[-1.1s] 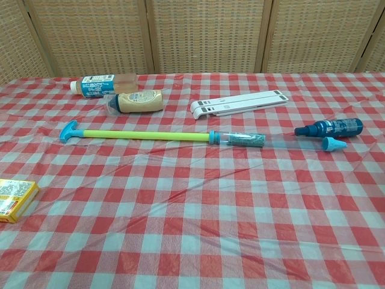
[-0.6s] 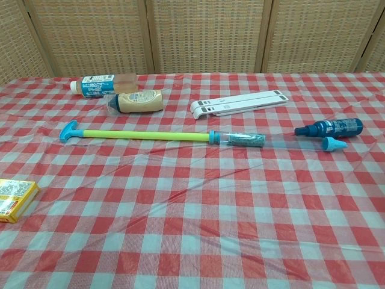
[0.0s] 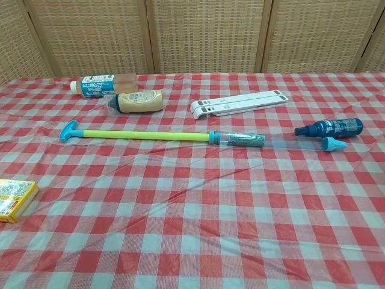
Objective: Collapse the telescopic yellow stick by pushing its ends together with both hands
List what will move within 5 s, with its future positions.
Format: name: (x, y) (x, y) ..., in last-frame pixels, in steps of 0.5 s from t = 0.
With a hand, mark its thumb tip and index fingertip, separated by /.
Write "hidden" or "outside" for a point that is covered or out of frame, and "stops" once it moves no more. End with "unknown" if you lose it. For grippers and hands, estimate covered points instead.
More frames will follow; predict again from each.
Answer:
telescopic yellow stick with blue ends: (203, 137) (203, 137) (203, 137) (203, 137) (203, 137) (204, 137) (204, 136) (211, 116) (218, 91) (215, 88) (208, 85)
left robot hand: outside (39, 98)/(50, 77) (76, 110)/(84, 96) (79, 124)/(87, 113) (83, 133)/(90, 123) (88, 136)/(95, 128) (91, 137)/(97, 129) (91, 121)/(95, 112) (83, 102)/(87, 91) (77, 96)/(80, 86) (67, 92)/(70, 81)
right robot hand: outside outside outside outside outside outside outside outside outside (364, 94)/(351, 44) (345, 92)/(336, 59)

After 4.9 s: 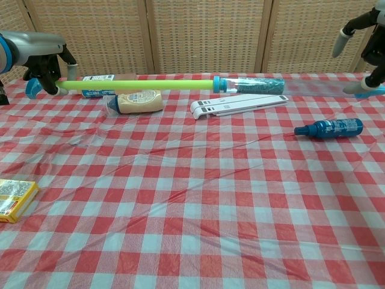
telescopic yellow stick with blue ends: (208, 85) (206, 85) (205, 84) (203, 87) (205, 93) (210, 102) (212, 106) (215, 107) (219, 105) (214, 127) (211, 137)
left robot hand: (67, 92)/(71, 81) (63, 92)/(68, 80) (60, 90)/(65, 79) (60, 93)/(66, 82) (77, 102)/(83, 91) (103, 113)/(108, 102) (124, 117)/(129, 106) (136, 116)/(141, 105) (142, 113)/(147, 101) (133, 116)/(148, 97) (105, 114)/(123, 73)
right robot hand: (344, 90)/(334, 56) (348, 98)/(341, 70) (350, 102)/(349, 80) (347, 102)/(348, 83) (335, 104)/(336, 85) (318, 110)/(317, 91) (299, 115)/(298, 97) (295, 116)/(294, 98) (298, 117)/(296, 98) (313, 132)/(294, 95) (350, 148)/(323, 81)

